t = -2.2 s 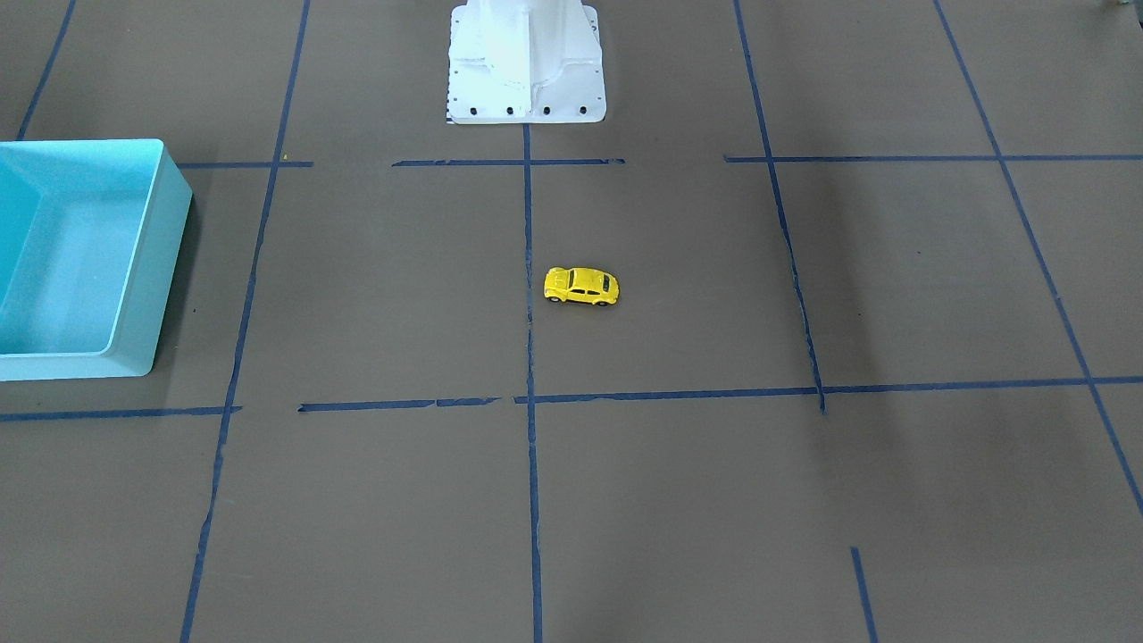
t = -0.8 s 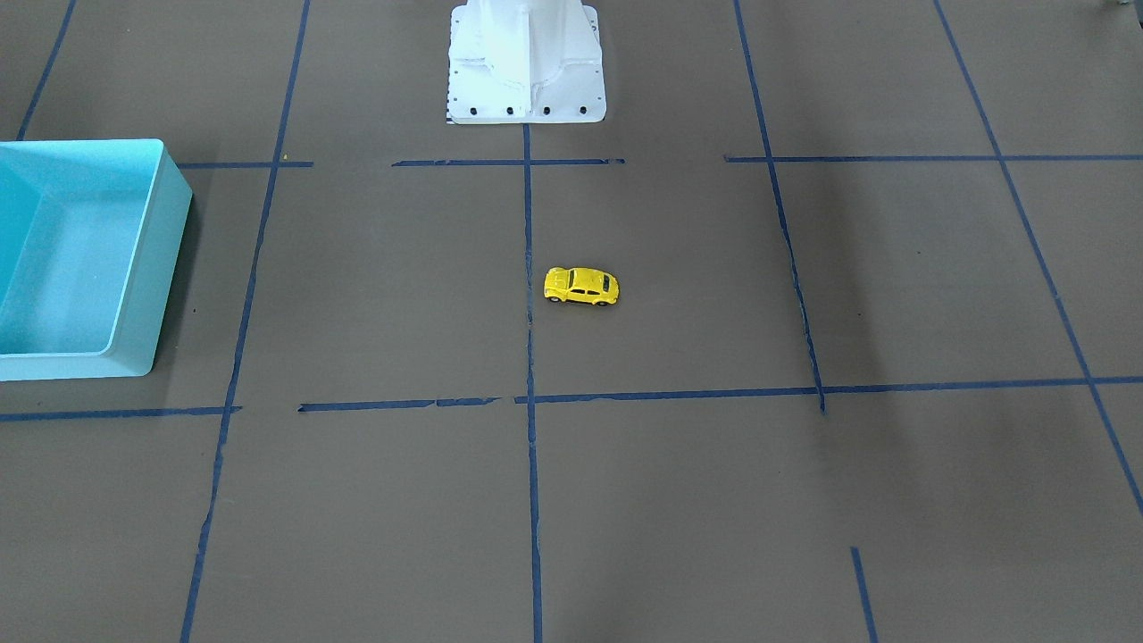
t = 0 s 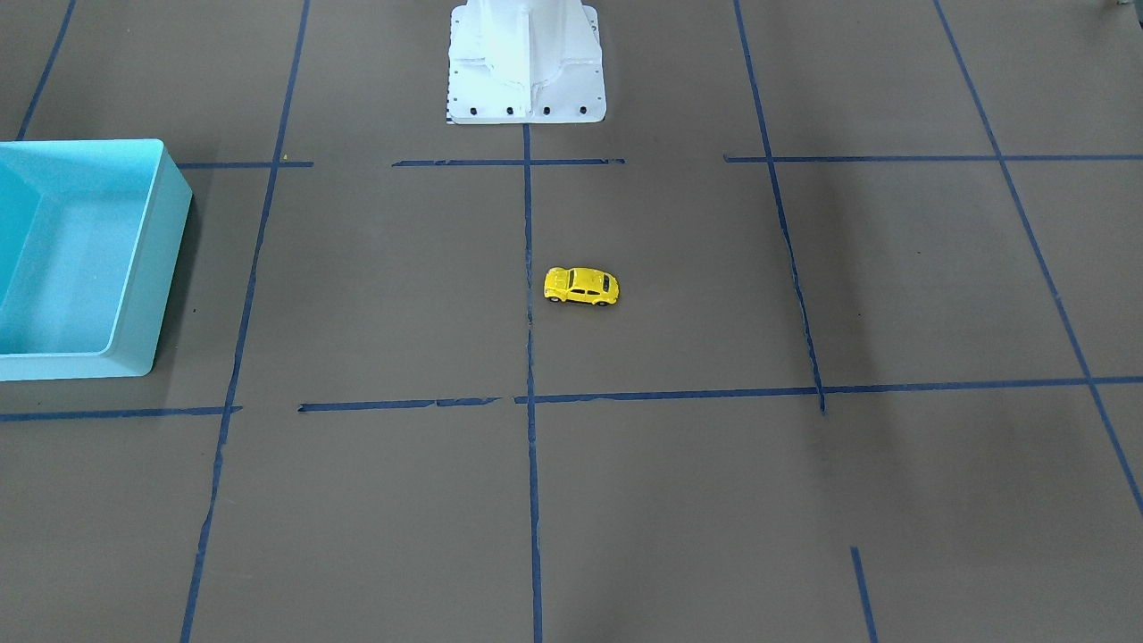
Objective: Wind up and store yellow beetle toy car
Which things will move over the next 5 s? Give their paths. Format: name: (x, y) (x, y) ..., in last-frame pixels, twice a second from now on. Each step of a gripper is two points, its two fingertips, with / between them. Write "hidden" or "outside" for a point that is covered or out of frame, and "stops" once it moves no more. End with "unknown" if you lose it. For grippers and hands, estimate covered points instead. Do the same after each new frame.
robot's left gripper: outside outside (1086, 246)/(1009, 210) (852, 243)/(820, 185) (728, 245)/(728, 190) (638, 266)/(646, 212) (583, 276)/(590, 223) (579, 286)/(586, 234) (572, 303)/(579, 252) stops

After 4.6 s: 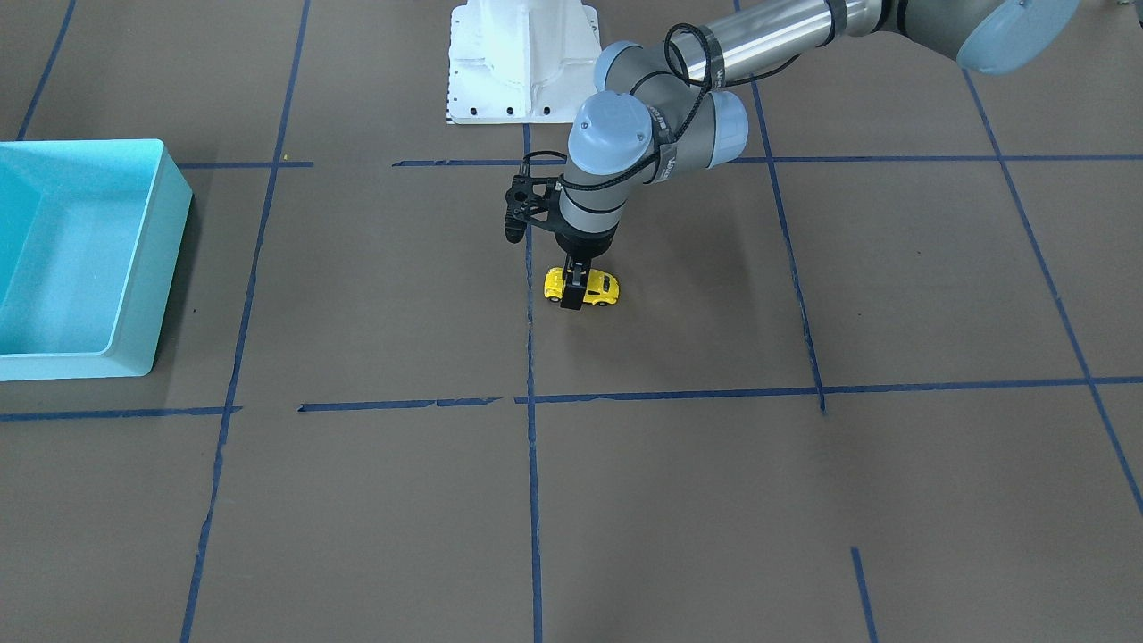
yellow beetle toy car: (582, 286) (586, 288) (590, 290) (594, 293) (594, 290) (592, 287) (591, 284) (599, 285) (609, 287) (626, 288) (657, 290)
robot's left gripper: (566, 304)/(573, 254) (565, 299)/(571, 256) (570, 299)/(573, 275) (581, 304)/(584, 280) (578, 306)/(580, 282) (578, 296)/(580, 272) (578, 295)/(580, 271) (580, 296)/(582, 271) (590, 299)/(591, 274) (609, 302)/(610, 277) (624, 302)/(624, 278)

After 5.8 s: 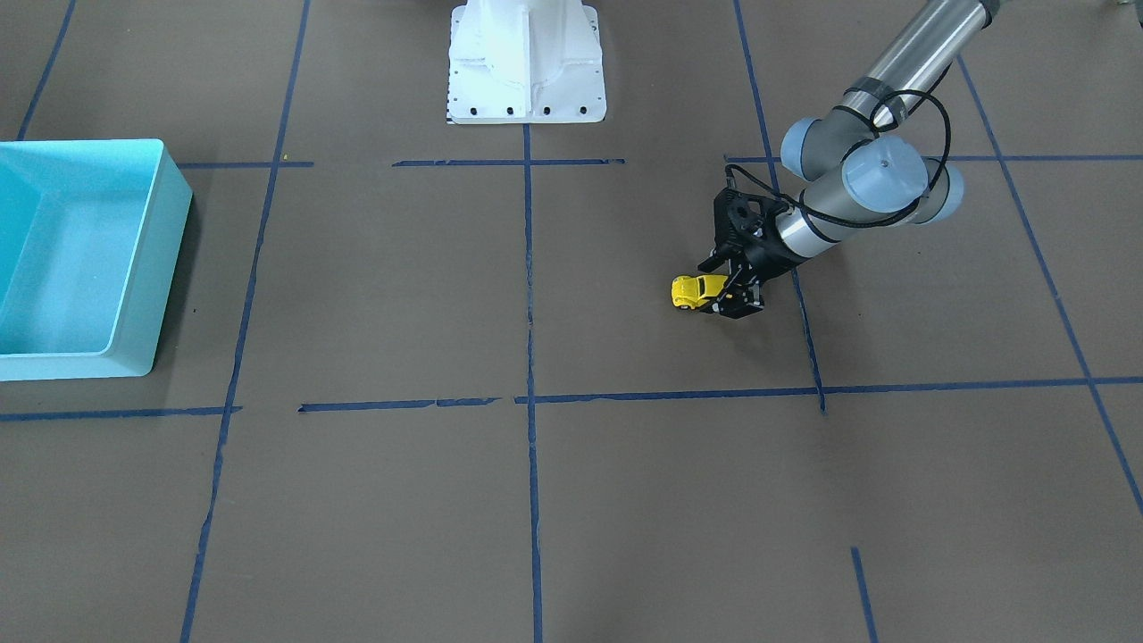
yellow beetle toy car: (709, 293) (515, 283) (321, 274) (251, 269) (222, 266) stops
robot's left gripper: (700, 308)/(699, 274) (727, 316)/(723, 265) (743, 322)/(733, 268) (773, 320)/(748, 261) (844, 314)/(800, 259) (1009, 316)/(935, 279) outside/(1133, 285) outside outside outside outside
robot's right gripper: outside outside outside outside outside outside (40, 204)/outside (139, 179)/(71, 231) (175, 148)/(117, 210) (228, 147)/(189, 207) (232, 184)/(210, 241)

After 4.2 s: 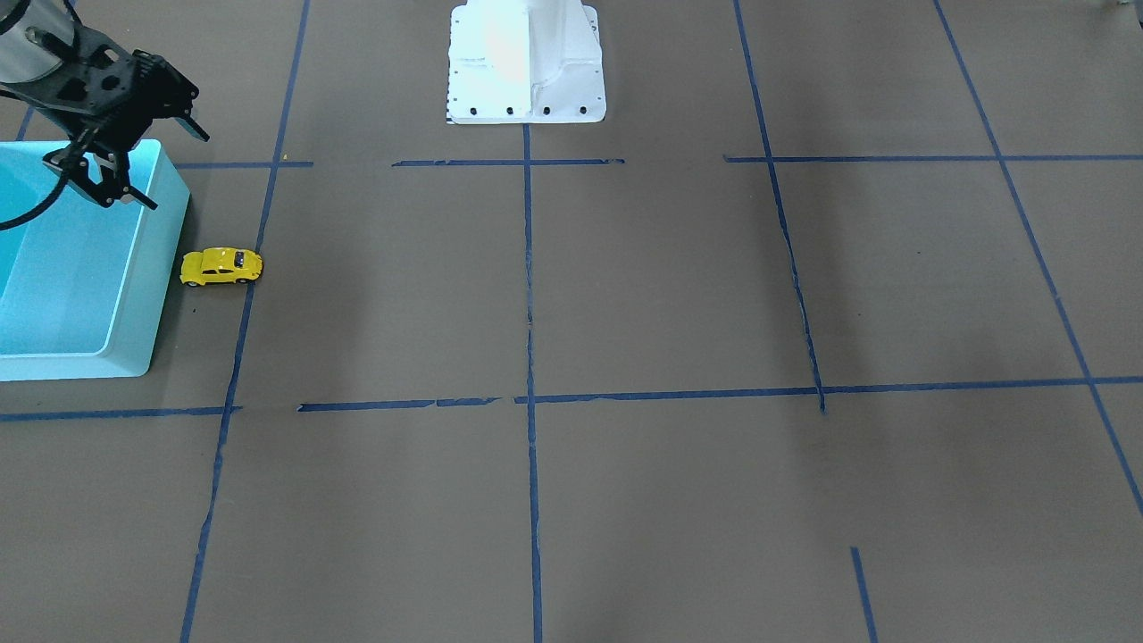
yellow beetle toy car: (222, 266) (222, 266) (222, 266) (222, 266) (222, 266) (222, 266) (219, 262) (214, 252) (177, 240) (131, 227) (85, 215)
robot's right gripper: (199, 139)/(148, 202) (229, 158)/(197, 218) (236, 195)/(217, 251) (228, 227)/(216, 281) (223, 237)/(212, 290) (223, 244)/(214, 294) (228, 258)/(223, 287) (225, 251)/(220, 277) (202, 211)/(195, 240) (146, 186)/(139, 216) (95, 198)/(88, 227)

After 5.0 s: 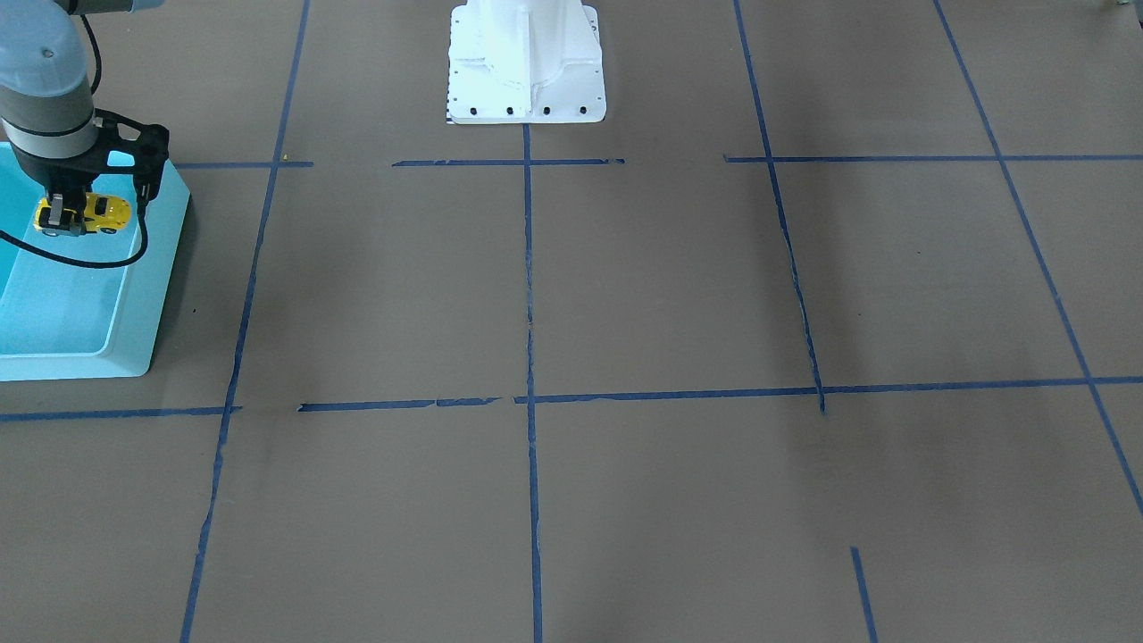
yellow beetle toy car: (84, 214) (49, 222) (42, 236) (39, 250) (52, 256) (74, 258) (93, 259) stops
robot's right gripper: (94, 199)/(87, 228) (39, 211)/(31, 241) (38, 223)/(30, 252) (49, 238)/(42, 266) (65, 226)/(53, 274) (48, 227)/(24, 289) outside outside outside outside outside

